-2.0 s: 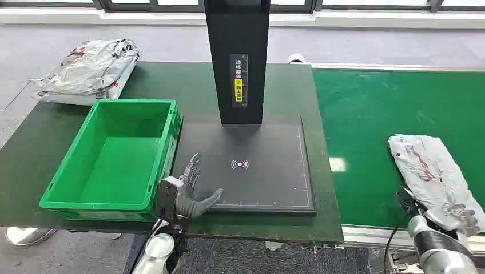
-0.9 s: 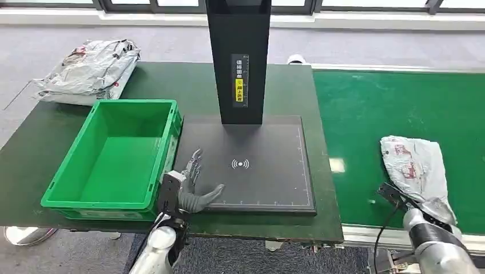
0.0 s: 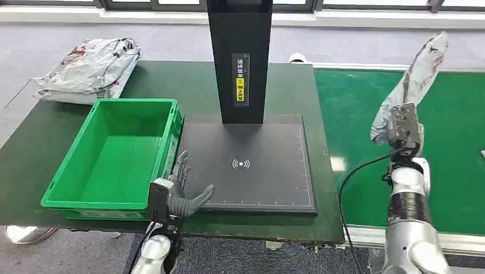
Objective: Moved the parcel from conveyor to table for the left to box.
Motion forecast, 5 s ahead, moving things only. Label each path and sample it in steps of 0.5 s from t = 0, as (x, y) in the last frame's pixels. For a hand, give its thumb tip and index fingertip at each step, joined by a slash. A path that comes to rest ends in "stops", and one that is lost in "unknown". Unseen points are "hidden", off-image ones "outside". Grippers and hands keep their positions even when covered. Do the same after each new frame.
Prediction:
grey mailer bag with red print: (409, 95) (335, 117) (260, 139) (228, 155) (223, 167) (221, 174) (221, 174) (227, 173) (239, 169) (252, 184) (242, 147)
grey mailer bag with faded print: (483, 154) (482, 155) (480, 156) (479, 158) (477, 159) (475, 161) (473, 163) (471, 166) (468, 170) stops
left robot hand: (213, 186)/(186, 151) (207, 185)/(179, 149) (202, 183)/(172, 146) (199, 183)/(168, 146) (198, 185)/(165, 148) (206, 190)/(178, 152) (230, 198)/(214, 159) (251, 208)/(247, 169) (256, 208)/(252, 181) (258, 214)/(258, 182) (230, 152)/(231, 119)
right robot hand: (397, 120)/(409, 102) (327, 143)/(337, 127) (258, 167)/(265, 153) (235, 172)/(244, 148) (243, 166)/(259, 125) (257, 160)/(282, 112) (280, 155)/(317, 115) (285, 156)/(326, 122) (283, 167)/(322, 132) (283, 168)/(322, 135) (296, 176)/(337, 145)

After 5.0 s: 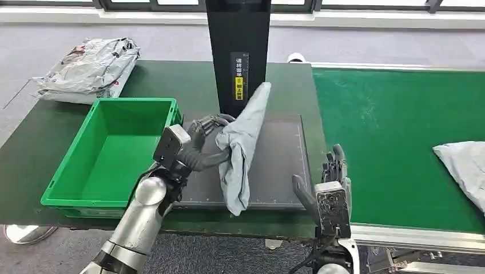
grey mailer bag with red print: (242, 147) (231, 163) (220, 180) (217, 183) (217, 183) (217, 183) (214, 187) (212, 188) (201, 168) (158, 91) (127, 82)
grey mailer bag with faded print: (465, 172) (464, 174) (462, 175) (460, 178) (458, 180) (455, 183) (451, 187) (447, 190) (443, 190) (440, 189) (436, 189)
left robot hand: (230, 152)/(231, 119) (209, 135)/(202, 97) (188, 118)/(173, 75) (213, 162)/(215, 117) (220, 176)/(228, 132) (221, 181)/(226, 152) (219, 184)/(223, 166) (218, 183)/(223, 165) (203, 161)/(205, 142) (150, 77)/(141, 51) (113, 76)/(99, 49)
right robot hand: (296, 176)/(337, 145) (295, 180)/(337, 149) (294, 184)/(336, 153) (289, 176)/(330, 145) (287, 175)/(327, 143) (283, 172)/(322, 140) (279, 166)/(316, 134) (278, 164)/(315, 132) (285, 172)/(324, 142) (304, 179)/(346, 154) (308, 182)/(351, 158)

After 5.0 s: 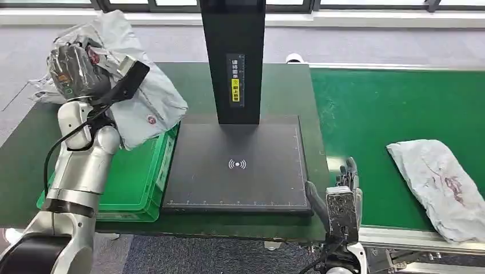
grey mailer bag with red print: (127, 82) (129, 127) (124, 118) (119, 108) (115, 104) (114, 109) (126, 135) (129, 138) (135, 135) stops
grey mailer bag with faded print: (436, 189) (432, 189) (428, 189) (424, 189) (419, 189) (415, 189) (409, 188) (403, 187) (400, 187) (395, 186) (391, 186)
large white mailer with red logo: hidden hidden hidden hidden hidden hidden hidden (483, 132) (483, 138) (481, 148) (480, 152)
left robot hand: (113, 76)/(99, 49) (110, 112)/(95, 88) (104, 109)/(88, 81) (99, 106)/(80, 73) (96, 105)/(73, 69) (97, 110)/(68, 71) (116, 125)/(79, 105) (119, 155)/(83, 129) (128, 101)/(90, 76) (101, 71)/(68, 27) (108, 121)/(83, 62)
right robot hand: (308, 182)/(351, 158) (305, 182)/(348, 157) (307, 183)/(350, 158) (309, 183)/(351, 158) (310, 183)/(352, 158) (308, 179)/(350, 155) (298, 173)/(336, 146) (290, 176)/(327, 148) (301, 185)/(340, 160) (319, 189)/(359, 168) (349, 198)/(391, 187)

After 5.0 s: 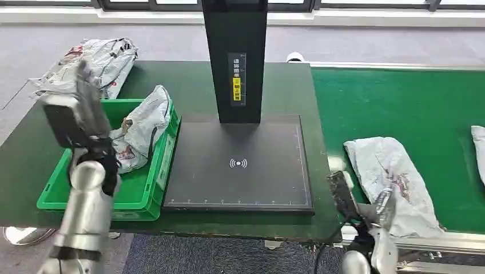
grey mailer bag with faded print: (391, 186) (384, 186) (362, 179) (355, 179) (350, 167) (346, 148) (317, 136) (288, 124) (254, 131) (219, 144) (221, 151)
large white mailer with red logo: (480, 152) (478, 155) (475, 163) (471, 165) (470, 167) (470, 168) (468, 168) (466, 169) (464, 169) (462, 170) (460, 171)
left robot hand: (108, 121)/(83, 62) (190, 157)/(173, 122) (204, 167)/(181, 125) (205, 169)/(182, 128) (203, 175)/(178, 134) (199, 183)/(171, 144) (201, 181)/(172, 142) (202, 180)/(173, 141) (204, 178)/(176, 139) (207, 177)/(180, 136) (202, 182)/(171, 141)
right robot hand: (349, 198)/(391, 187) (411, 201)/(450, 182) (366, 198)/(390, 183) (357, 195)/(379, 179) (355, 179)/(370, 165) (358, 155)/(361, 144) (328, 141)/(332, 128) (298, 126)/(303, 111) (256, 140)/(263, 122) (212, 160)/(220, 140) (267, 141)/(302, 107)

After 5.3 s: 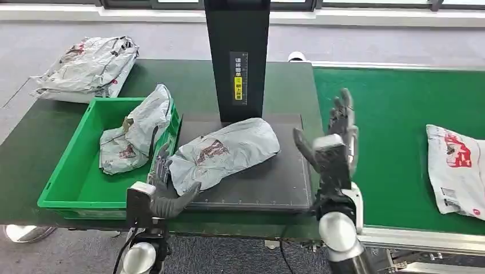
grey mailer bag with faded print: (223, 155) (223, 155) (222, 157) (216, 160) (215, 161) (216, 160) (217, 160) (217, 160) (217, 160) (217, 160) (213, 166)
large white mailer with red logo: (458, 172) (456, 172) (453, 172) (451, 173) (449, 174) (447, 174) (445, 175) (442, 175) (440, 176) (436, 177) (432, 177)
left robot hand: (199, 184)/(167, 144) (237, 177)/(226, 139) (251, 176)/(250, 152) (245, 177)/(247, 158) (239, 155)/(243, 134) (235, 126)/(240, 100) (233, 109)/(238, 80) (234, 120)/(234, 87) (235, 132)/(232, 96) (223, 151)/(226, 122) (206, 165)/(212, 144)
right robot hand: (296, 130)/(346, 89) (299, 164)/(337, 127) (298, 162)/(334, 130) (308, 167)/(344, 136) (313, 173)/(348, 141) (315, 176)/(351, 144) (316, 179)/(352, 146) (314, 180)/(349, 146) (311, 180)/(345, 145) (302, 182)/(336, 146) (293, 181)/(324, 145)

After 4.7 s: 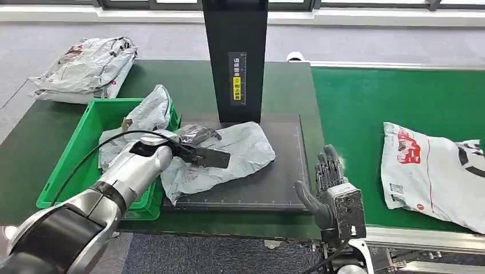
grey mailer bag with faded print: (217, 160) (210, 172) (208, 174) (210, 160) (199, 115) (180, 86) (134, 88) (96, 123) (97, 135) (100, 136) (101, 136)
large white mailer with red logo: (434, 177) (430, 177) (425, 177) (421, 177) (416, 177) (410, 176) (405, 176) (401, 176) (396, 175) (391, 175) (386, 175)
left robot hand: (213, 160)/(220, 135) (200, 169)/(206, 151) (197, 172)/(202, 156) (198, 152)/(202, 132) (178, 103)/(175, 79) (151, 79)/(142, 52) (119, 84)/(106, 57) (103, 117)/(89, 95) (102, 133)/(88, 116) (97, 128)/(58, 87) (74, 134)/(22, 77)
right robot hand: (297, 182)/(330, 146) (290, 179)/(319, 144) (285, 177)/(313, 141) (291, 180)/(321, 146) (299, 183)/(331, 150) (305, 186)/(338, 152) (302, 186)/(335, 152) (297, 182)/(329, 148) (295, 182)/(325, 147) (294, 182)/(324, 149) (303, 177)/(339, 153)

